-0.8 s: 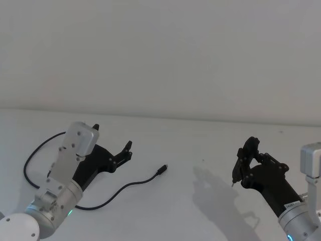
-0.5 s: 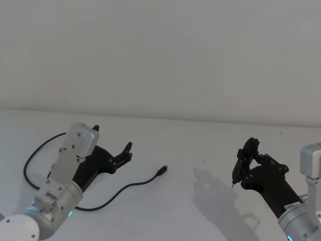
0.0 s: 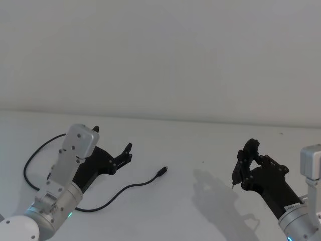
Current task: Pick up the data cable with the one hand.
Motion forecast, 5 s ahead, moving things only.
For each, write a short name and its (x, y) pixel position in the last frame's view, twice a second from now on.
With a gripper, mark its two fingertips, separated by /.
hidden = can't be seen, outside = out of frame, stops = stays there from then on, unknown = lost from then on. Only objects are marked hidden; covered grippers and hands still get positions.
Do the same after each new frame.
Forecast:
black test pen: (244, 162) (243, 159) (232, 144) (205, 118) (204, 114) (203, 112) (205, 115) (204, 116) (203, 116) (202, 118) (195, 126)
robot's left gripper: (96, 123)/(127, 140) (96, 123)/(127, 140) (108, 121)/(137, 140) (120, 134)/(145, 156) (117, 159)/(137, 184) (124, 165)/(143, 191) (130, 166)/(149, 191) (120, 170)/(140, 192) (114, 170)/(133, 191) (116, 175)/(127, 186) (118, 179)/(120, 182)
robot's right gripper: (238, 149)/(247, 147) (238, 149)/(247, 147) (226, 133)/(235, 131) (199, 107)/(208, 104) (193, 99)/(202, 96) (197, 101)/(206, 98) (199, 104)/(207, 102) (198, 105)/(206, 103) (197, 106)/(206, 103) (197, 106)/(205, 103) (188, 117)/(196, 114)

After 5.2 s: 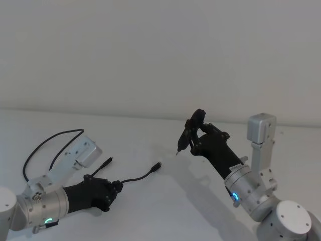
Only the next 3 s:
black test pen: (191, 130) (184, 132) (178, 136) (174, 138) (172, 138) stops
robot's right gripper: (185, 120)/(193, 117) (177, 122)/(185, 119) (171, 125)/(179, 123) (167, 128)/(174, 126) (165, 128)/(172, 126) stops

